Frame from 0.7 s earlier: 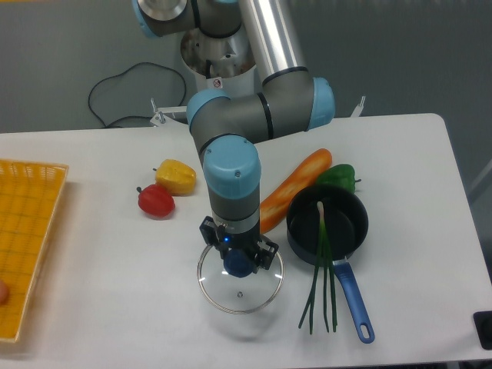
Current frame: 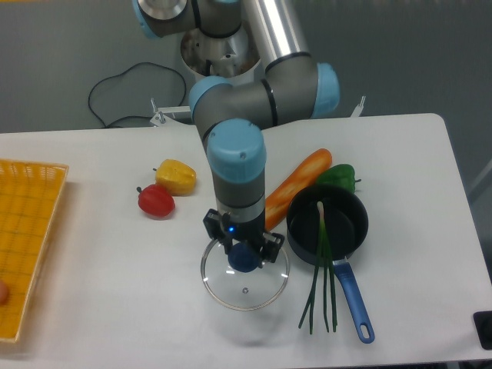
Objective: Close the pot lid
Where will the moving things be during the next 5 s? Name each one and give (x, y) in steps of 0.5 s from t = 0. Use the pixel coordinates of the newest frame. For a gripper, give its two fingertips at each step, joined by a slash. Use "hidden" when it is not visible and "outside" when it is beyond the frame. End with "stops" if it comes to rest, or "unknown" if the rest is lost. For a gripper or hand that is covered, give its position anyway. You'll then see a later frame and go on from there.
glass lid with blue knob: (244, 271) (253, 268) (261, 264) (277, 259) (296, 251) (305, 243) (307, 235) (309, 230) (313, 227) (317, 224) (321, 221)
gripper: (257, 264)/(229, 252) (279, 253)/(247, 243) (281, 255)/(250, 244) (292, 252)/(261, 240) (315, 246)/(286, 232) (324, 238)/(296, 222) (326, 230)/(300, 214) (328, 225)/(302, 209) (331, 223)/(306, 206) (335, 221)/(312, 203) (337, 217)/(315, 199)

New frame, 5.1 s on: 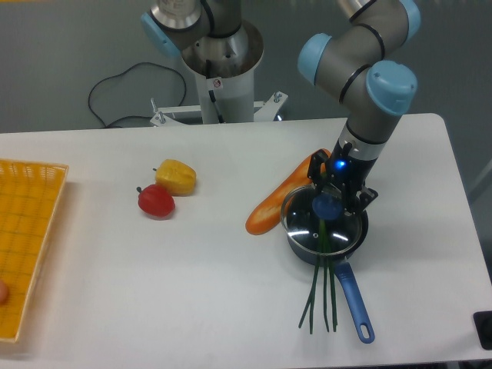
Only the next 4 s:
green onion: (322, 271) (322, 271) (322, 271) (322, 271) (322, 272) (321, 276) (321, 280) (309, 278) (296, 275)
gripper: (339, 217)/(317, 198) (339, 217)/(317, 198) (339, 217)/(317, 198) (341, 216)/(320, 197) (342, 217)/(319, 197) (344, 218)/(319, 196) (360, 218)/(326, 191) (370, 190)/(336, 163) (354, 173)/(322, 145)

